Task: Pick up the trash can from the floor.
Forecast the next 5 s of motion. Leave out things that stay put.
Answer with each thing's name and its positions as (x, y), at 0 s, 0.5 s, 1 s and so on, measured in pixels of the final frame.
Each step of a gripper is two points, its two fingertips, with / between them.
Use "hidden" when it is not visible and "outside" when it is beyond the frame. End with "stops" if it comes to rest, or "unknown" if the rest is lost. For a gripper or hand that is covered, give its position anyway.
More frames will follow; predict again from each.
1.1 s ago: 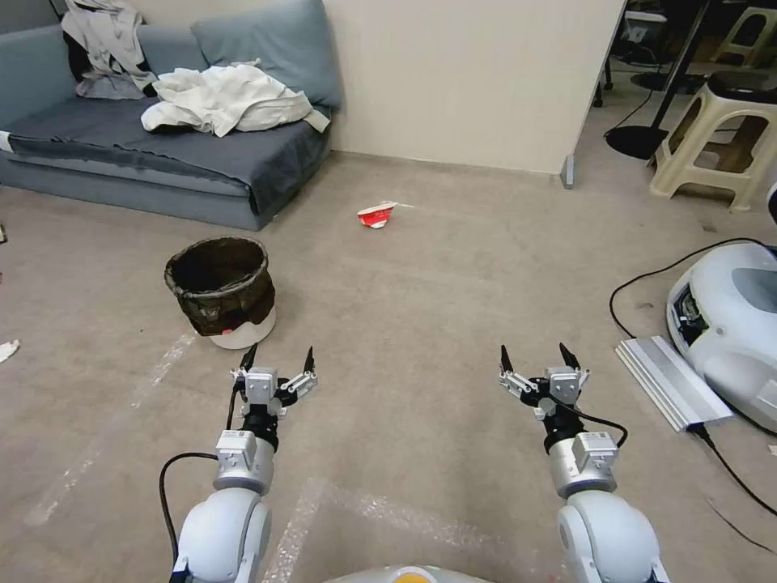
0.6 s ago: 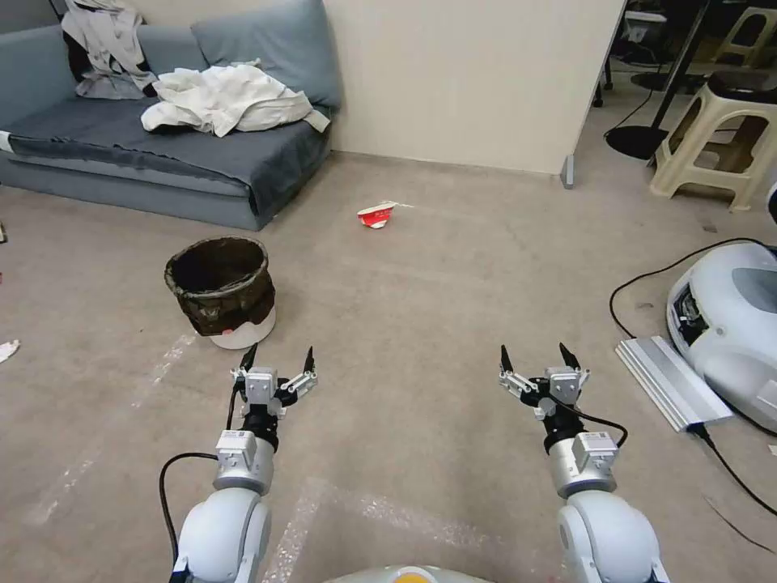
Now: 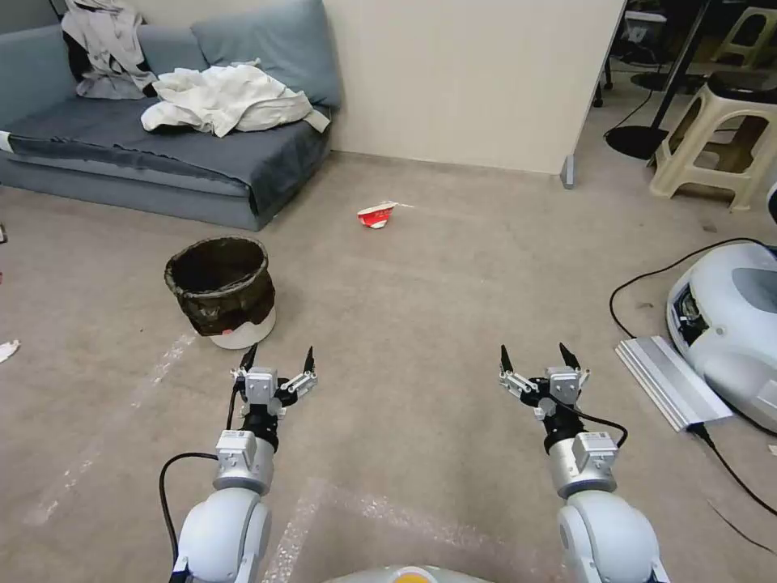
black-lined trash can: (222, 293) (222, 293) (222, 293) (222, 293) (240, 288) (283, 277) (327, 269) (335, 271) (334, 278) (331, 292) (327, 310)
robot's left gripper: (257, 344)/(313, 347) (255, 343)/(311, 345) (205, 314)/(277, 318) (178, 313)/(259, 317) (182, 326)/(260, 329) (183, 329)/(261, 331) (180, 327)/(259, 328) stops
robot's right gripper: (561, 340)/(503, 342) (562, 340)/(504, 342) (627, 329)/(553, 322) (613, 345)/(541, 340) (614, 343)/(543, 335) (613, 342)/(543, 335) (612, 342)/(541, 335) (608, 343)/(538, 337) stops

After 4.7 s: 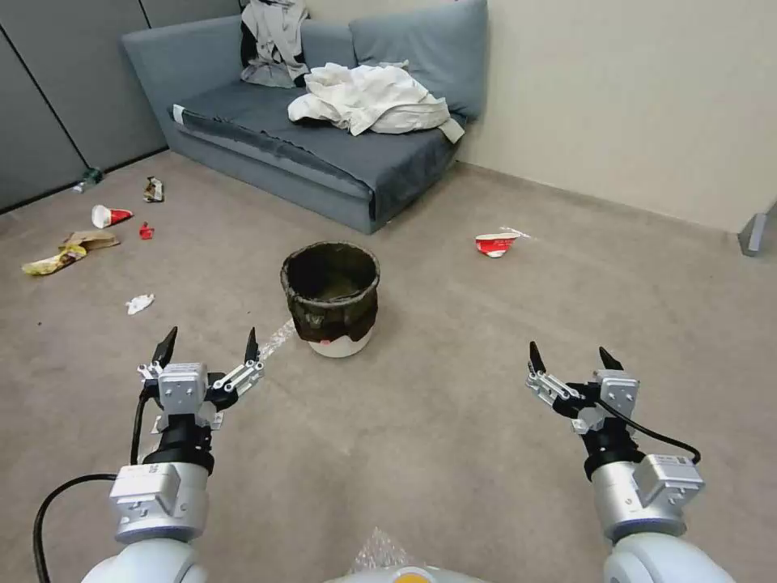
black-lined trash can: (330, 299) (325, 317) (321, 342) (317, 368) (317, 368) (317, 368) (317, 368) (317, 368) (319, 368) (323, 368) (329, 358)
robot's left gripper: (177, 329)/(255, 328) (176, 330)/(255, 329) (174, 329)/(253, 328) (176, 330)/(253, 328) (199, 322)/(261, 319) (235, 336)/(287, 330) (248, 345)/(297, 338) (249, 352)/(296, 343) (262, 356)/(293, 348) (271, 355)/(277, 354) (283, 335)/(283, 335)
robot's right gripper: (602, 344)/(534, 338) (601, 344)/(533, 339) (599, 345)/(531, 339) (598, 345)/(530, 339) (593, 351)/(527, 347) (587, 361)/(524, 358) (588, 366)/(525, 363) (590, 366)/(527, 364) (591, 366)/(528, 364) stops

